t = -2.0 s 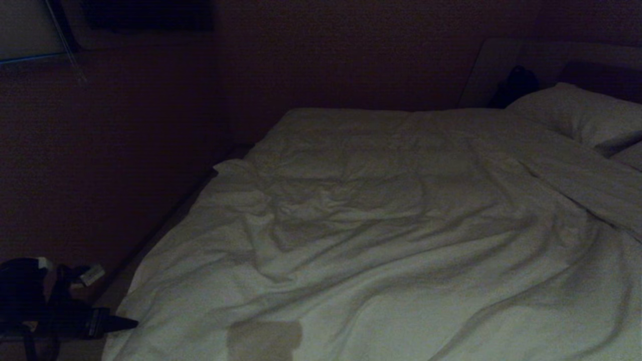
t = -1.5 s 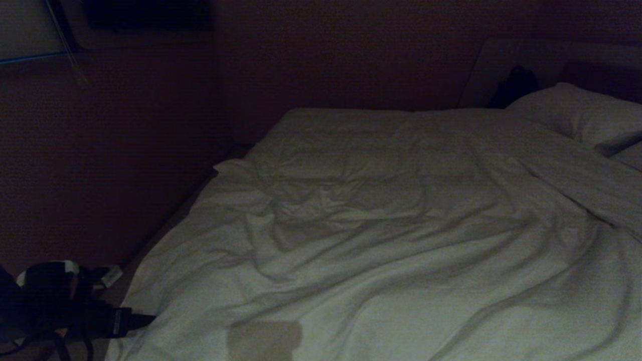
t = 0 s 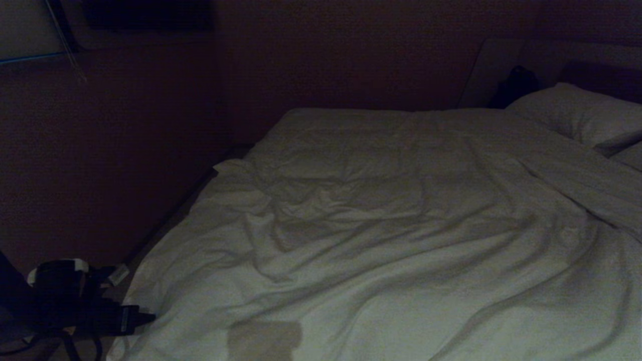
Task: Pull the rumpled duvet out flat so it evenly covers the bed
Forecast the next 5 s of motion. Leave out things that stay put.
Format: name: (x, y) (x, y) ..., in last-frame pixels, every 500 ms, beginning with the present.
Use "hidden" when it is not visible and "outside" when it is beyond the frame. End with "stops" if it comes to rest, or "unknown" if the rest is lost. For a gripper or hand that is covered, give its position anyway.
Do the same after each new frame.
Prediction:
robot's left gripper: (133, 321) (133, 319) (117, 300) (91, 304) (86, 332) (100, 344) (101, 334) (96, 346) outside outside outside

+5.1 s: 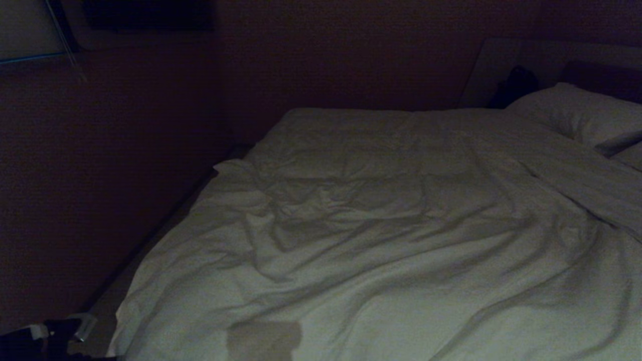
robot's left gripper: outside outside (107, 355) (108, 341) (122, 356) (128, 353) (135, 350) (136, 351) stops

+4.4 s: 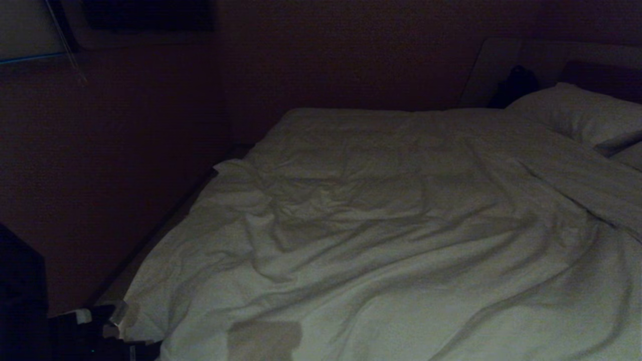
robot's left gripper: (140, 350) (140, 351) (140, 353) (140, 353) (140, 352) (131, 325) (127, 287) (156, 239) (204, 217) (277, 241) (277, 275)

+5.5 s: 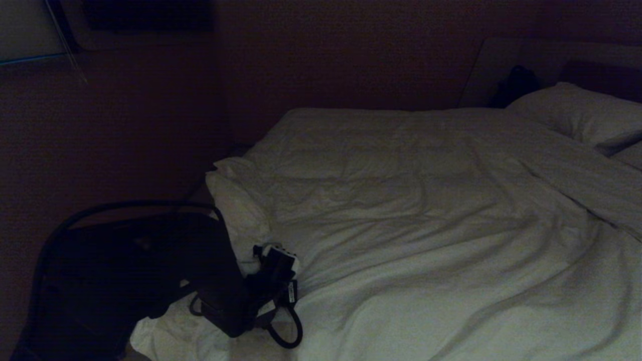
robot's left gripper: (270, 291) (268, 295) (271, 282) (270, 286) (273, 278) (275, 269) (270, 259) (255, 250) (234, 255) (175, 264) (104, 311)

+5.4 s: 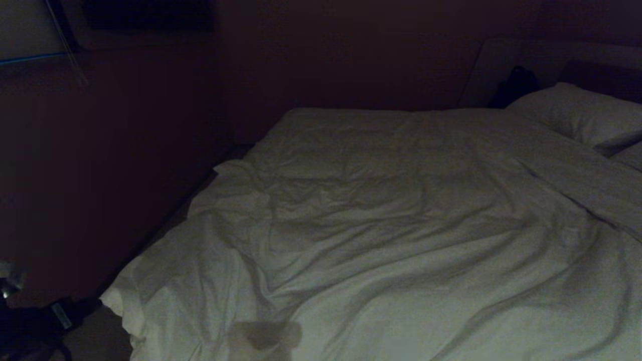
robot's left gripper: (61, 324) (30, 340) (47, 357) outside outside outside outside outside outside outside outside

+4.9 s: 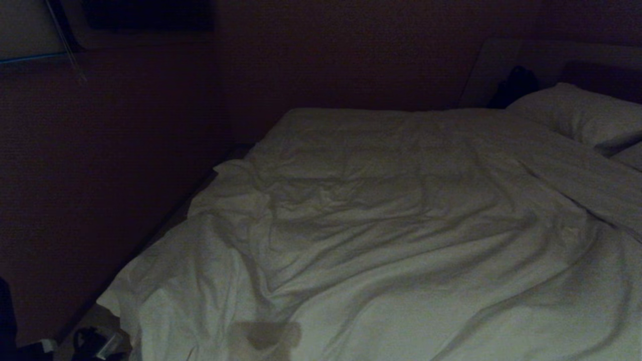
white duvet: (395, 246) (395, 246) (395, 246) (396, 246) (396, 246) (396, 245) (395, 245) (393, 244) (390, 243) (380, 242) (368, 241)
robot's left gripper: outside (134, 357) (139, 349) (151, 344) (155, 344) (154, 344) (149, 318) (157, 256) (150, 203) (96, 198) (11, 198)

